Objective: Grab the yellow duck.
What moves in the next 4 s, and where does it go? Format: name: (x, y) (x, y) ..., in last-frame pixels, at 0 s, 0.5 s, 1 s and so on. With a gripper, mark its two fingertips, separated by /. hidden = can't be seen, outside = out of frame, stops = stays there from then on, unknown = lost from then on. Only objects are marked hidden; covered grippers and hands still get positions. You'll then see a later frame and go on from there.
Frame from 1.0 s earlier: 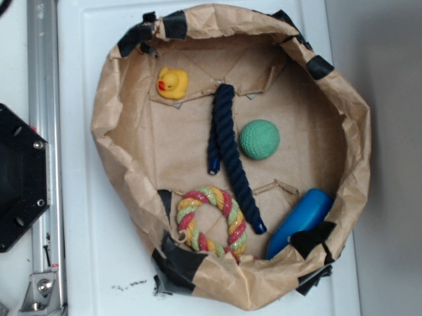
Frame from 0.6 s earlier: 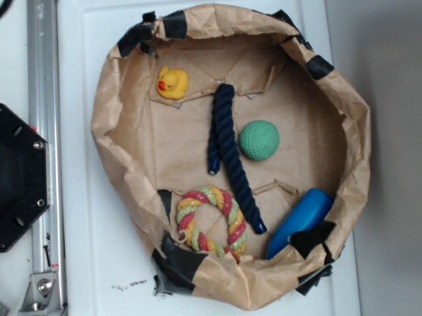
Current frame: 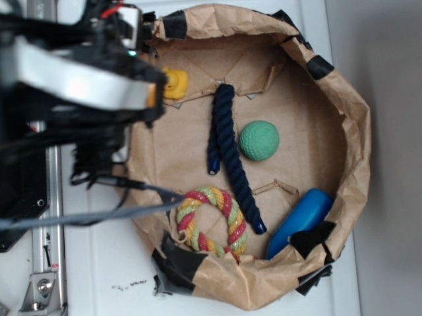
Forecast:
robot's right gripper: (119, 13)/(123, 102) (181, 45)/(179, 118) (181, 81)/(175, 142) (153, 68)/(148, 128) (151, 29)/(148, 90) (171, 25)/(168, 85) (174, 26)/(171, 83) (166, 30)/(165, 71) (170, 17)/(170, 62)

